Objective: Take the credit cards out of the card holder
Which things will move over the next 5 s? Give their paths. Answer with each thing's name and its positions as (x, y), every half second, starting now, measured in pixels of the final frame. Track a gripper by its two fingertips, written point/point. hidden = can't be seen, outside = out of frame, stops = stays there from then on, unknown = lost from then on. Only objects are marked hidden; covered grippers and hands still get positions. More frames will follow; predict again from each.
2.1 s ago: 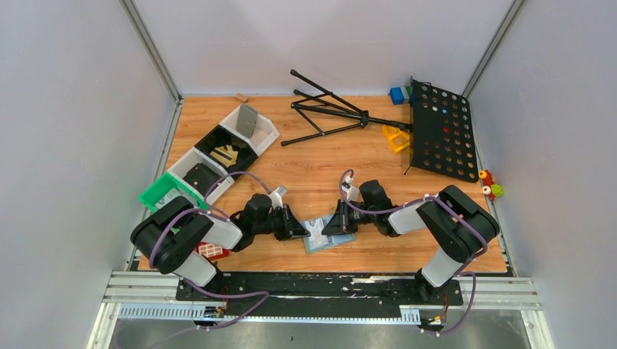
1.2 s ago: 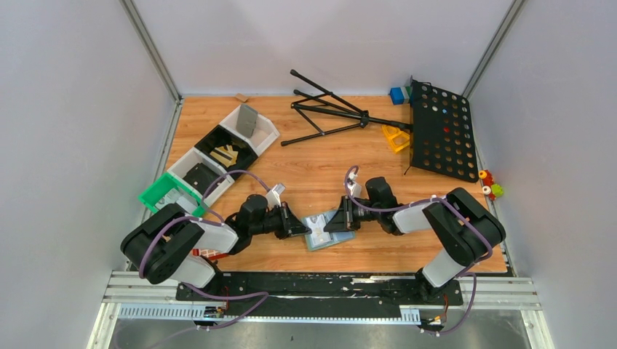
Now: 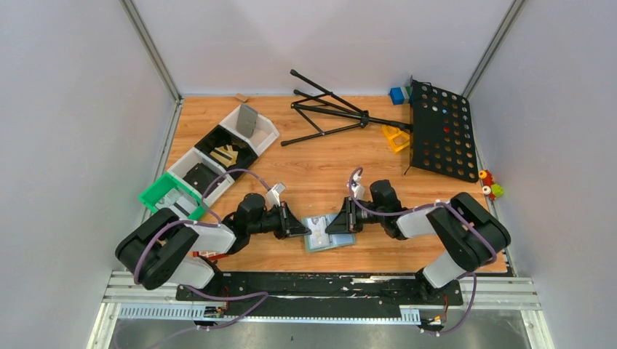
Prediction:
light blue card holder: (330, 232) (328, 227) (325, 223) (326, 222) (328, 221) (331, 219) (332, 219) (331, 219) (322, 223) (316, 228) (313, 230)
first silver credit card: (318, 231) (318, 227) (318, 223) (319, 222) (320, 221) (321, 220) (322, 219) (327, 218) (332, 214) (328, 213) (320, 214)
robot's left gripper: (311, 232)/(311, 232) (310, 227)/(310, 227) (310, 222)/(310, 222) (310, 223)/(310, 223) (311, 221)/(311, 221) (311, 221)/(311, 221) (311, 219)/(311, 219) (310, 219)/(310, 219) (296, 227)/(301, 226) (291, 213)/(302, 213) (309, 210)/(313, 210)
robot's right gripper: (325, 230)/(326, 231) (325, 225)/(326, 226) (323, 222)/(327, 222) (325, 222)/(328, 221) (325, 222)/(327, 222) (325, 221)/(325, 221) (328, 219)/(328, 219) (333, 218)/(333, 218) (344, 214)/(344, 214) (339, 210)/(339, 210) (328, 214)/(328, 214)

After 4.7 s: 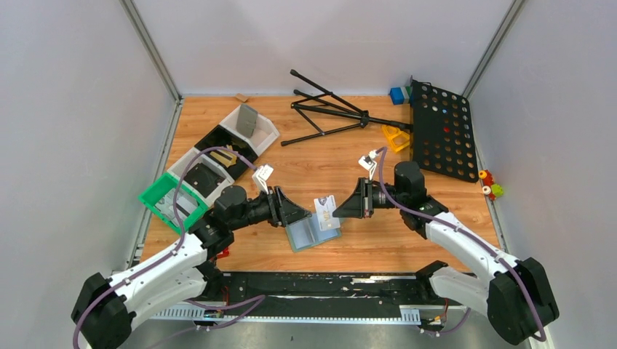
first silver credit card: (327, 213) (317, 215) (300, 206) (273, 192) hidden (180, 206) (180, 207) (179, 207) (184, 202) (189, 195) (193, 185)
green bin: (174, 203) (174, 203) (174, 203) (174, 203) (174, 204) (175, 204) (176, 204) (177, 204) (182, 199) (187, 191) (191, 182)
white bin with black cards: (201, 176) (201, 176) (201, 176) (201, 176) (201, 176) (201, 176) (201, 176) (201, 176) (202, 171) (204, 163) (207, 154)
black bin with gold cards: (227, 152) (227, 152) (227, 152) (227, 152) (227, 152) (227, 152) (227, 152) (227, 152) (225, 146) (225, 137) (227, 130)
white bin with grey wallet: (250, 129) (250, 129) (250, 129) (250, 129) (250, 129) (250, 129) (250, 129) (250, 129) (246, 122) (244, 113) (246, 106)
robot's left gripper: (303, 211)/(310, 212) (310, 211)/(312, 211) (306, 212)/(306, 212) (230, 184)/(230, 184) (176, 197)/(176, 197) (179, 195)/(179, 195) (168, 203)/(182, 187) (154, 216)/(164, 201) (159, 223)/(168, 211) (176, 201)/(176, 201) (175, 215)/(175, 215)
robot's right gripper: (333, 213)/(333, 213) (324, 215)/(324, 215) (322, 215)/(323, 214) (332, 213)/(340, 211) (337, 218)/(346, 215) (339, 217)/(348, 214) stops

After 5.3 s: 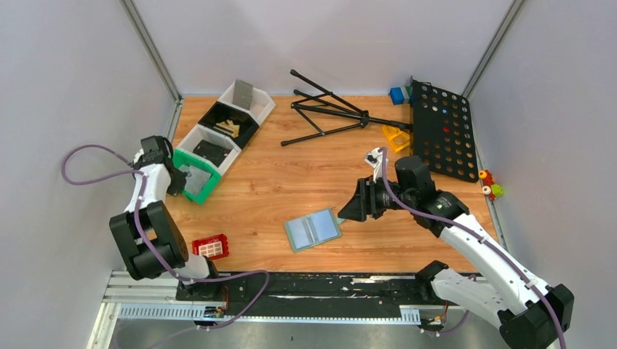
light blue card holder: (313, 230) (313, 230) (313, 230) (313, 230) (315, 230) (322, 231) stops
robot's left gripper: (182, 191)/(182, 191) (178, 210)/(187, 198) (224, 196)/(244, 185) (269, 229)/(287, 223) (284, 232)/(299, 227) (296, 231)/(303, 228) (304, 224)/(308, 222) stops
robot's right gripper: (339, 214)/(347, 210) (337, 213)/(347, 209) (338, 212)/(356, 209) (336, 218)/(349, 215) (340, 219)/(341, 219) (344, 224)/(344, 224) (342, 228)/(343, 228) (335, 227)/(351, 221) (315, 231)/(331, 225) (312, 237)/(324, 232) (314, 235)/(329, 229)

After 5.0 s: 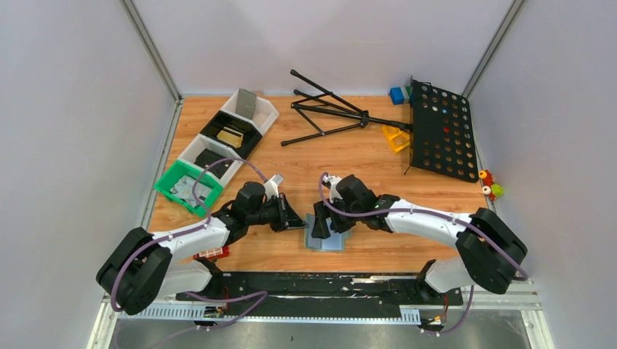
robot's right gripper: (313, 235)/(328, 228) (313, 238)/(326, 231) (315, 239)/(332, 229) (307, 241)/(324, 230) (312, 234)/(329, 225) (320, 231)/(339, 223) (327, 227)/(338, 223) (328, 227)/(329, 227) (331, 229)/(331, 229) (332, 230)/(335, 230) (342, 225)/(362, 223)

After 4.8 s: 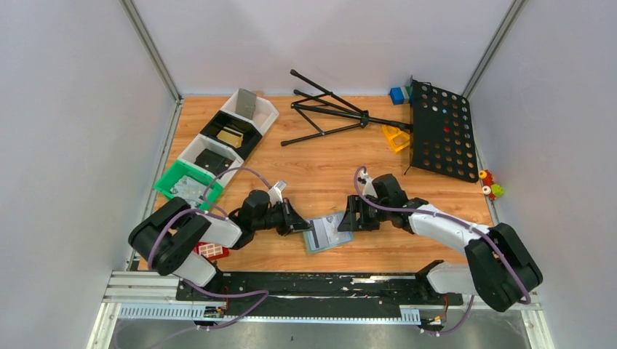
light blue card holder: (328, 232) (331, 220) (333, 214) (334, 212) (335, 210) (335, 208) (335, 208) (333, 209) (331, 210) (334, 208) (336, 209)
second silver credit card: (335, 229) (339, 217) (340, 210) (341, 208) (341, 206) (341, 205) (341, 204) (338, 206) (335, 207) (323, 207) (302, 203)
robot's left gripper: (312, 228)/(312, 228) (315, 217)/(315, 217) (315, 209)/(315, 209) (315, 209)/(315, 209) (311, 209)/(314, 207) (310, 217)/(311, 217) (326, 215)/(330, 215) (335, 210)/(335, 210) (332, 213)/(332, 213) (320, 213)/(320, 213) (303, 206)/(303, 206)
robot's right gripper: (339, 229)/(351, 229) (348, 218)/(366, 218) (345, 211)/(353, 212) (348, 211)/(349, 211) stops

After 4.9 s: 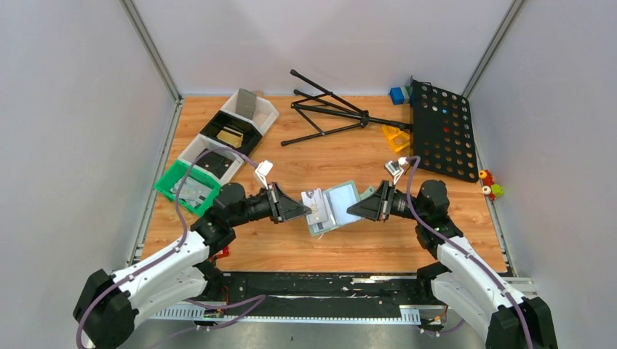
second silver credit card: (314, 206) (266, 193) (201, 194) (197, 193) stops
robot's left gripper: (309, 209)/(309, 209) (265, 197)/(265, 197) (202, 184)/(202, 184) (197, 179)/(197, 179) (194, 191)/(195, 189) (182, 192)/(193, 175) (225, 178)/(246, 165) (280, 208)/(295, 205) (307, 212)/(315, 212) (315, 211)/(319, 210) (313, 211)/(313, 211)

